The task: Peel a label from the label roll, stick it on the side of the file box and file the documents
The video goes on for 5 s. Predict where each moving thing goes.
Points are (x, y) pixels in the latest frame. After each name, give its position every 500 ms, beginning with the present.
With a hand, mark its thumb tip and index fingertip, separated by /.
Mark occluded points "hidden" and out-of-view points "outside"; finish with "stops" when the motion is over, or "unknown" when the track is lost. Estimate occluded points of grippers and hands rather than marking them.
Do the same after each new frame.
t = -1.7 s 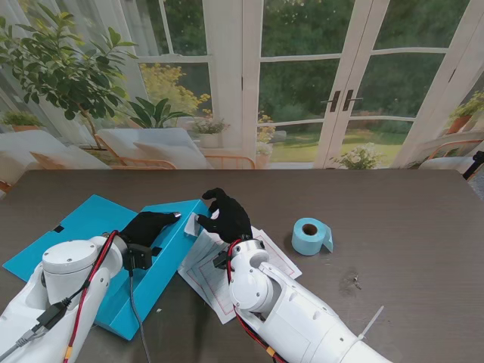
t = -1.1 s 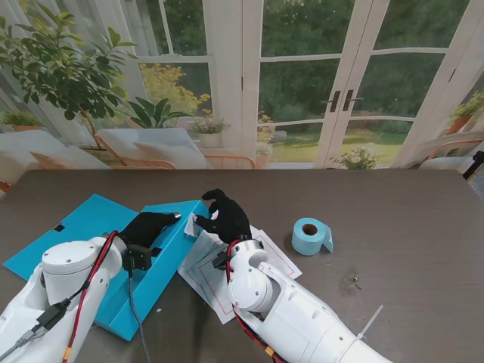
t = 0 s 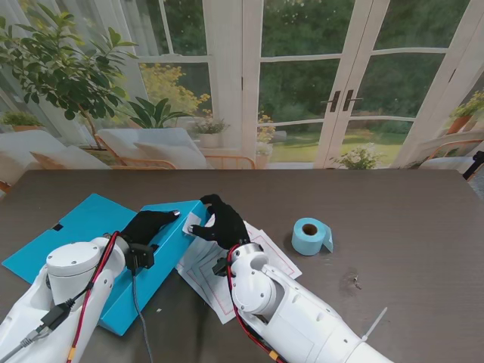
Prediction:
blue file box: (107, 259) (106, 259) (106, 259) (106, 259) (105, 259) (99, 260) (91, 262) (82, 263) stops
white label: (192, 225) (191, 225) (191, 226) (190, 226) (188, 225) (184, 225) (178, 229) (172, 235) (172, 242) stops
left hand: (178, 213)/(169, 220) (178, 213)/(169, 220) (178, 213)/(169, 220) (177, 213)/(169, 220) (175, 213)/(167, 219) (170, 214)/(163, 221) (166, 218)/(158, 225) (161, 224)/(154, 231) (161, 231)/(154, 236) (159, 233)/(152, 237) (154, 225)/(149, 232)
right hand: (189, 228)/(200, 200) (187, 232)/(200, 200) (185, 235)/(200, 200) (186, 236)/(200, 201) (190, 237)/(204, 203) (199, 233)/(212, 201) (209, 230)/(221, 200) (218, 231)/(228, 201) (222, 231)/(232, 203) stops

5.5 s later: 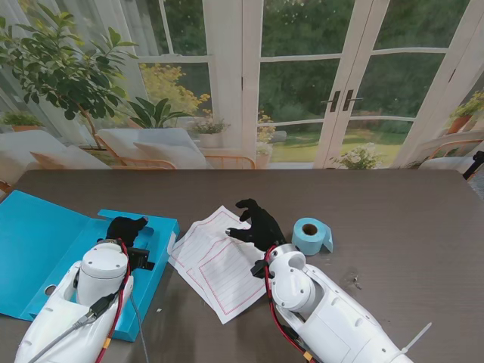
red-lined paper sheet: (243, 274) (243, 274) (243, 274) (243, 274) (243, 274) (242, 273) (240, 271) (239, 271) (238, 266) (238, 255) (241, 232)
left hand: (147, 219)/(141, 225) (152, 190)/(145, 191) (178, 200)/(176, 188) (185, 219)/(184, 200) (183, 221)/(181, 202) (182, 222)/(181, 203) (183, 222)/(183, 204) (185, 222)/(184, 206) (189, 222)/(190, 207) (195, 221)/(197, 209) (203, 220)/(206, 212)
right hand: (227, 231)/(236, 205) (235, 231)/(240, 210) (253, 258)/(256, 232) (261, 278)/(263, 241) (263, 298)/(260, 257) (267, 295)/(260, 257) (265, 282)/(259, 256) (266, 273)/(260, 263) (268, 258)/(262, 249) (271, 242)/(265, 233) (277, 222)/(269, 213)

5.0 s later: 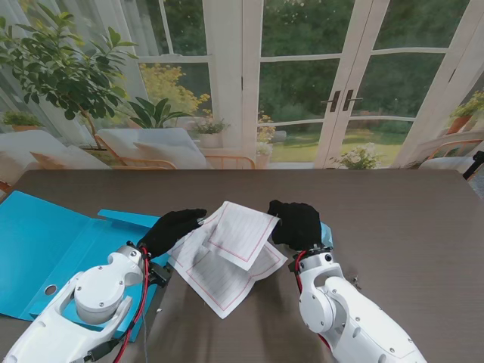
red-lined paper sheet: (241, 232) (242, 219) (237, 218) (229, 222) (220, 235) (215, 244) (216, 245) (215, 243) (217, 238) (220, 235) (216, 228)
left hand: (203, 220)/(206, 212) (200, 210)/(207, 213) (190, 200)/(204, 209) (191, 197)/(200, 211) (194, 195)/(199, 213) (201, 199)/(200, 215) (206, 208)/(200, 217) (206, 206)/(201, 216) (206, 208)/(201, 216) (208, 207)/(202, 215) (198, 201)/(194, 208)
right hand: (277, 222)/(269, 213) (281, 209)/(271, 198) (278, 209)/(268, 198) (273, 213)/(262, 201) (264, 221)/(251, 211) (259, 229)/(244, 219) (259, 230)/(245, 222) (260, 234)/(246, 225) (265, 234)/(252, 221) (267, 235)/(258, 217) (263, 237)/(264, 211)

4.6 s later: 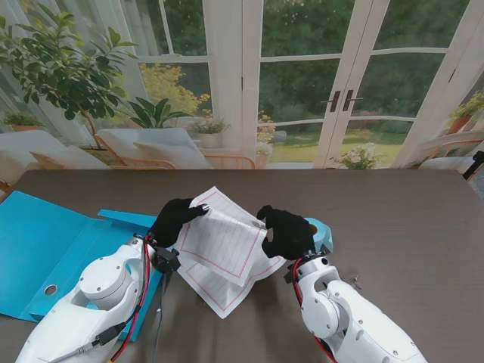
red-lined paper sheet: (220, 234) (215, 227) (178, 218) (135, 229) (116, 246) (115, 249) (114, 252) (111, 255) (110, 257) stops
left hand: (208, 207)/(203, 215) (197, 200)/(193, 207) (160, 196)/(155, 202) (117, 205)/(112, 210) (101, 222)/(95, 227) (99, 236)/(92, 240) (97, 246)/(90, 248) (94, 251)/(87, 251) (96, 253)/(85, 249) (99, 254)/(84, 246) (99, 254)/(82, 244)
right hand: (268, 235)/(259, 216) (262, 237)/(265, 209) (265, 230)/(268, 208) (264, 231)/(267, 210) (263, 233)/(266, 213) (263, 235)/(266, 216) (263, 237)/(265, 218) stops

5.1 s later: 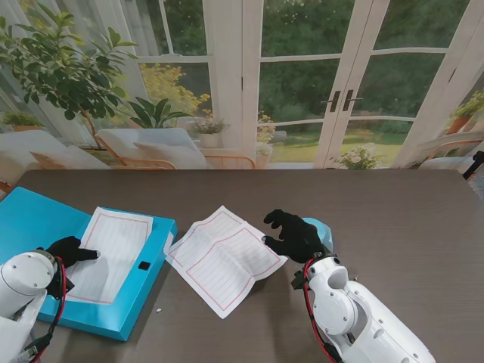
red-lined paper sheet: (107, 256) (107, 256) (106, 257) (101, 266) stops
left hand: (99, 254)/(82, 244) (98, 253)/(79, 239) (97, 253)/(76, 238) (100, 250)/(81, 238) (114, 237)/(102, 226) (144, 228)/(141, 211) (165, 232)/(166, 211) (171, 235)/(173, 214) (178, 239)/(180, 217) stops
right hand: (263, 239)/(265, 221) (262, 239)/(263, 221) (261, 240)/(262, 222) (260, 241)/(261, 223) (259, 246)/(260, 227) (255, 266)/(253, 240) (257, 284)/(253, 249) (256, 284)/(250, 250) (256, 283)/(247, 251) (253, 279)/(243, 252) (254, 273)/(244, 258)

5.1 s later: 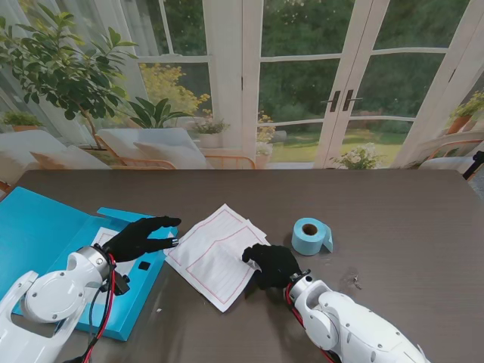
red-lined paper sheet: (229, 264) (227, 265) (225, 263) (223, 254) (222, 242) (218, 235) (211, 240) (208, 247) (209, 254) stops
left hand: (178, 241)/(181, 221) (178, 241)/(181, 221) (181, 236)/(182, 217) (185, 226)/(186, 212) (188, 218)/(187, 216) (187, 208)/(189, 220) (188, 202)/(193, 216) (191, 203)/(196, 218) (193, 204)/(197, 219) (197, 211)/(196, 223) (199, 215)/(195, 225)
right hand: (254, 272)/(244, 259) (255, 265)/(247, 255) (256, 254)/(249, 246) (258, 241)/(250, 233) (260, 229)/(251, 221) (260, 224)/(249, 215) (255, 228)/(242, 220) (252, 233)/(239, 225) (252, 237)/(238, 229) (252, 239)/(238, 232) (252, 241)/(237, 234)

